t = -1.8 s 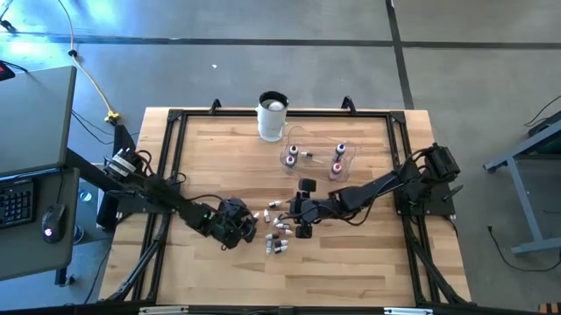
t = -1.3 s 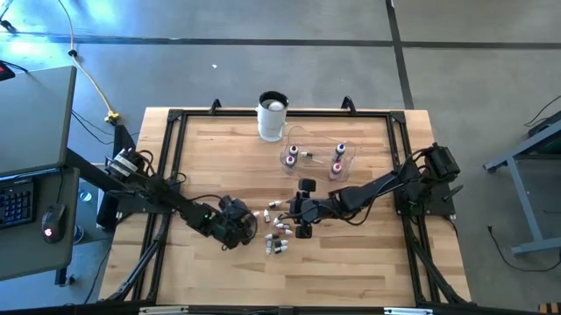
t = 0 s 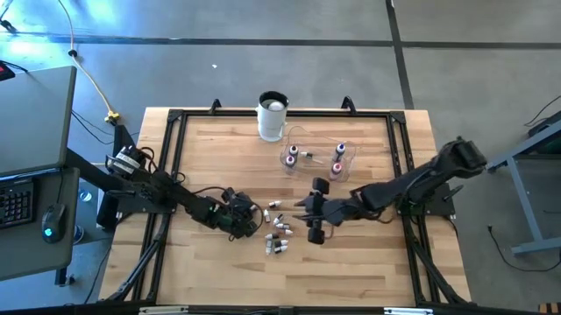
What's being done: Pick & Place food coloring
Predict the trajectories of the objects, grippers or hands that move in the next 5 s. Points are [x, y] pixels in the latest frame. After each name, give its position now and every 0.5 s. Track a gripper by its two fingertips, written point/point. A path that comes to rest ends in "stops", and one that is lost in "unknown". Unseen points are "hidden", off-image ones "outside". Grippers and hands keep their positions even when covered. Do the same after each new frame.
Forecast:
small food coloring bottle: [252, 211] hidden hidden hidden hidden hidden hidden [312, 161] stops
robot's left gripper: [254, 205]/[256, 208] [265, 204]/[267, 206] [302, 169]/[303, 172] [324, 155]/[325, 157] [321, 154]/[324, 160] [295, 159]/[297, 163] [256, 181]/[258, 186] [238, 188]/[240, 193] stops
robot's right gripper: [293, 216]/[294, 206] [303, 219]/[305, 209] [316, 208]/[318, 199] [350, 185]/[355, 178] [348, 187]/[353, 179] [338, 194]/[343, 186] [291, 231]/[291, 222] [284, 234]/[284, 226] [286, 224]/[287, 217] [285, 224]/[285, 217] [285, 225]/[285, 222]

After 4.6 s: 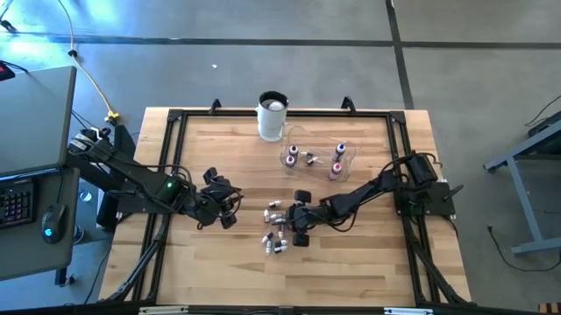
small food coloring bottle: [276, 216] [276, 216] [276, 217] [276, 217] [276, 217] [276, 217] [276, 217] [276, 217] [279, 207] [282, 194] hidden
small food coloring bottle: [281, 221] hidden hidden hidden hidden [302, 157] stops
robot's right gripper: [285, 223]/[285, 217] [285, 225]/[285, 221] [308, 174]/[309, 170] [312, 159]/[314, 155] [310, 160]/[312, 155] [292, 183]/[293, 175] [274, 217]/[274, 209] [276, 220]/[275, 213] [279, 219]/[278, 213] [279, 211]/[279, 207] [312, 153]/[314, 149]

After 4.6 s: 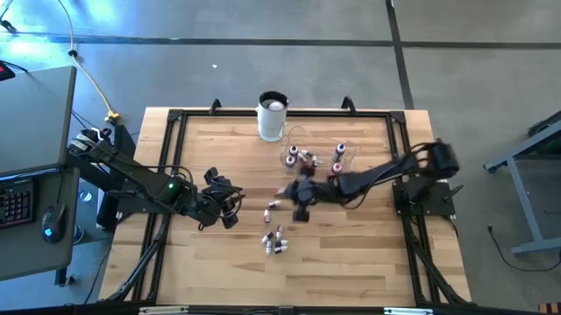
small food coloring bottle: [283, 192] hidden hidden hidden [309, 164] [309, 164] [309, 164] hidden hidden hidden hidden
robot's right gripper: [284, 196]/[285, 191] [312, 153]/[314, 149] [313, 164]/[315, 158] [297, 181]/[298, 173] [278, 246]/[274, 237] [280, 233]/[277, 227] [280, 230]/[278, 225] [280, 203]/[280, 198] [308, 161]/[310, 157] [308, 162]/[310, 156] [285, 186]/[286, 177]

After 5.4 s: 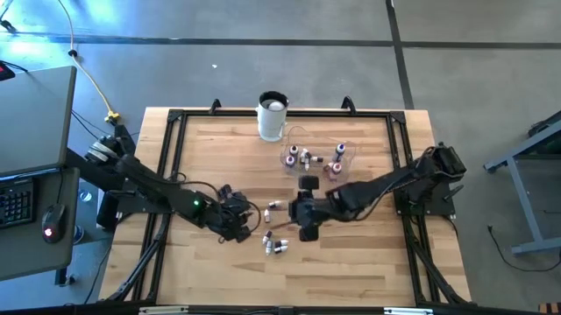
small food coloring bottle: [266, 216] [266, 216] [266, 216] [269, 215] [270, 214] [270, 213] hidden hidden hidden hidden [319, 169]
robot's left gripper: [251, 208]/[253, 212] [262, 216]/[265, 219] [266, 211]/[269, 214] [267, 216]/[269, 219] [267, 212]/[269, 215] [269, 210]/[271, 214] [295, 199]/[296, 202] [316, 162]/[318, 164] [316, 163]/[318, 166] [319, 162]/[322, 168] [279, 169]/[280, 177]
robot's right gripper: [291, 212]/[291, 203] [316, 208]/[317, 199] [314, 214]/[315, 206] [306, 214]/[306, 205] [305, 216]/[305, 207] [305, 216]/[305, 207] [324, 209]/[325, 200] [345, 182]/[349, 174] [342, 184]/[346, 176] [342, 185]/[346, 176] [336, 192]/[339, 183]

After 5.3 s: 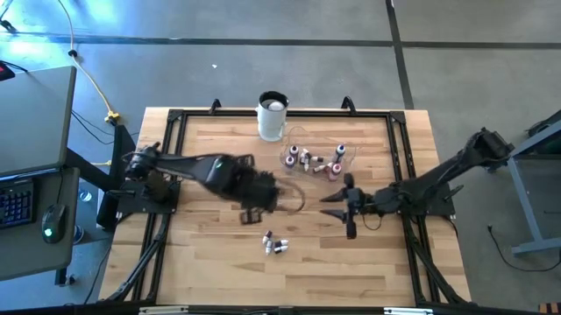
small food coloring bottle: [280, 243] [280, 243] [279, 240] [277, 237] [277, 233] [276, 228] [277, 228] [277, 228] [278, 223] [278, 217] [284, 214]
small food coloring bottle: [280, 249] [280, 249] [280, 245] [279, 242] stops
robot's left gripper: [257, 186]/[257, 194] [250, 214]/[251, 221] [264, 225]/[264, 232] [265, 226]/[265, 234] stops
robot's right gripper: [320, 210]/[320, 201] [288, 246]/[286, 238] [280, 247]/[278, 239] [278, 239]/[277, 231] [277, 238]/[276, 230] [280, 231]/[280, 223] [281, 238]/[280, 230] [283, 237]/[282, 226] [283, 236]/[282, 226] [283, 236]/[282, 231] [283, 240]/[282, 233]

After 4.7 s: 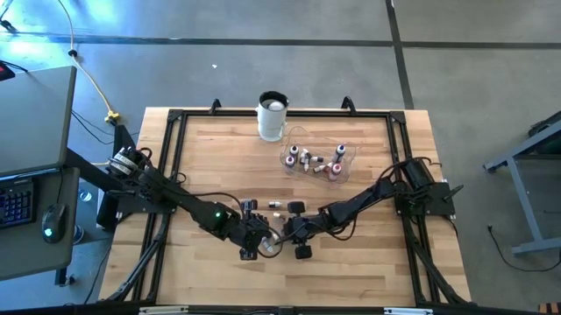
small food coloring bottle: [266, 237] hidden hidden hidden hidden hidden hidden hidden [323, 170] stops
robot's left gripper: [265, 226]/[265, 233] [267, 229]/[267, 237] [265, 230]/[266, 237] [262, 233]/[264, 239] [264, 235]/[264, 237] [294, 210]/[295, 212] [311, 159]/[312, 161] [312, 157]/[315, 163] [290, 153]/[292, 160] [247, 167]/[250, 174] [240, 183]/[244, 190]
robot's right gripper: [283, 237]/[282, 232] [283, 241]/[282, 232] [283, 240]/[282, 232] [283, 240]/[282, 232] [284, 239]/[283, 231] [319, 203]/[321, 194] [347, 186]/[351, 179] [346, 183]/[349, 176] [329, 201]/[330, 192] [294, 209]/[295, 201] [282, 213]/[285, 207]

